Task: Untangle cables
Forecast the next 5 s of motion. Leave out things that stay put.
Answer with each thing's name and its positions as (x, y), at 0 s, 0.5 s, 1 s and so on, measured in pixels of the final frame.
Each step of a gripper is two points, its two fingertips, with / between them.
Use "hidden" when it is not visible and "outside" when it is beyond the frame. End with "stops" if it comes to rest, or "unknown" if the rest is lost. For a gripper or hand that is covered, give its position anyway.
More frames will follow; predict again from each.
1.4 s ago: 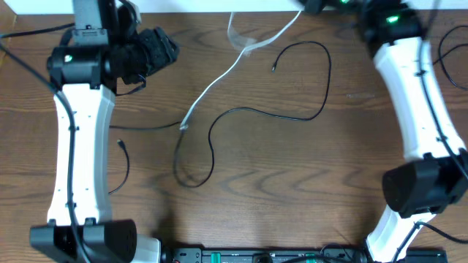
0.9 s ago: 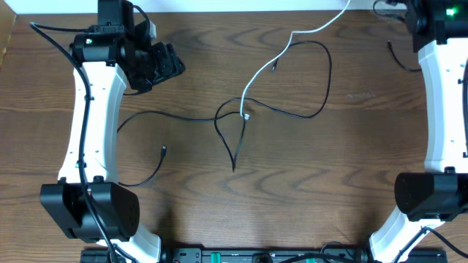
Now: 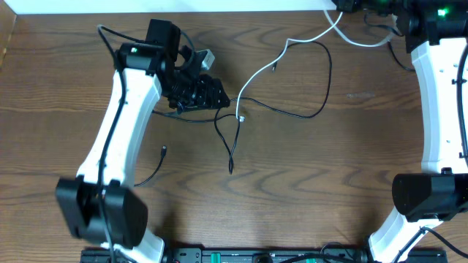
white cable: (311, 39) (303, 43) (296, 47) (272, 55) (267, 57) (303, 44) (418, 35) (452, 58) (452, 65) (453, 69) (453, 69)
long black cable: (225, 119) (224, 120) (223, 120) (223, 119) (224, 117) (224, 117) (221, 120) (221, 120) (221, 119) (231, 116) (254, 110)
robot's left gripper: (209, 105)/(229, 104) (227, 127)/(249, 127) (229, 138)/(230, 138) (241, 121)/(242, 121) (242, 104)/(243, 104) (230, 114)/(231, 114) (223, 127)/(225, 127) (217, 129)/(218, 129) (217, 128)/(219, 128) (249, 88)/(250, 88) (300, 51)/(301, 51)
robot's right gripper: outside outside outside (256, 15)/(256, 15) outside outside outside outside outside (448, 24)/outside (384, 32)/(416, 38)

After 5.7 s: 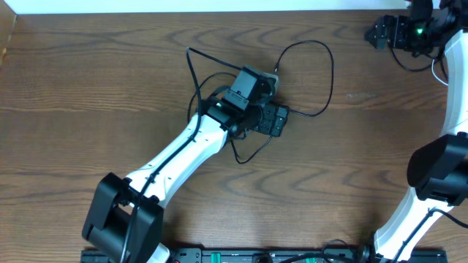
long black cable: (260, 106) (260, 110) (260, 111) (260, 111) (260, 111) (260, 111) (260, 108) (315, 73) (388, 64) (401, 67) (401, 70)
robot's left gripper: (257, 110)/(286, 120) (212, 65)/(250, 72) (157, 74)/(195, 70) (157, 74)/(195, 70) (159, 75)/(196, 71) (159, 76)/(196, 71) (159, 76)/(196, 71) (159, 75)/(196, 70) (159, 69)/(196, 65) (163, 72)/(199, 66) (163, 72)/(199, 66)
robot's right gripper: (365, 36)/(397, 39) (333, 44)/(364, 43) (279, 79)/(304, 63) (271, 104)/(289, 87) (275, 116)/(291, 101) (281, 121)/(292, 110) (288, 110)/(288, 110) (349, 19)/(349, 19) outside outside (420, 21)/(459, 27)

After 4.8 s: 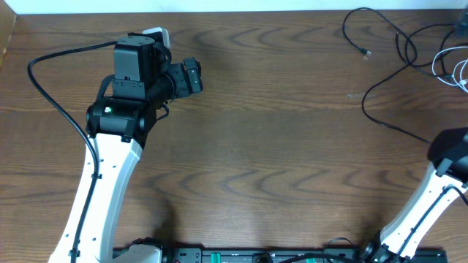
white cable: (453, 69) (453, 69) (453, 69) (453, 69) (453, 69) (455, 71) (461, 73) (464, 74) (464, 74) hidden hidden
long black cable: (401, 70) (401, 70) (401, 70) (402, 71) (404, 73) (416, 87) (429, 99) (431, 94) stops
robot's left gripper: (163, 72)/(199, 66) (163, 72)/(199, 66) (163, 72)/(199, 66) (163, 72)/(199, 67) (163, 73)/(199, 67) (163, 73)/(199, 67) (163, 73)/(199, 67) (163, 73)/(199, 67) (163, 84)/(199, 78) stops
robot's right gripper: (459, 23)/outside (366, 25)/(392, 21) (358, 44)/(372, 40) (353, 50)/(369, 46) (361, 54)/(361, 54) (458, 36)/(458, 36) outside (467, 69)/outside (389, 50)/(427, 52) (359, 57)/(402, 51) (366, 71)/(412, 65)

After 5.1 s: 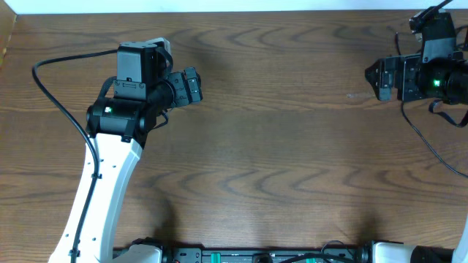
robot's left gripper: (163, 85)/(199, 79) (163, 85)/(199, 79) (163, 85)/(199, 79) (163, 85)/(199, 79) (163, 85)/(199, 79) (163, 85)/(199, 79) (163, 85)/(199, 79) (154, 80)/(191, 74) (128, 117)/(165, 111) (125, 150)/(159, 142) (125, 154)/(159, 146)
robot's right gripper: (366, 72)/(412, 66) (363, 73)/(409, 62) (354, 113)/(401, 100) (344, 142)/(388, 133) (341, 150)/(382, 142) stops

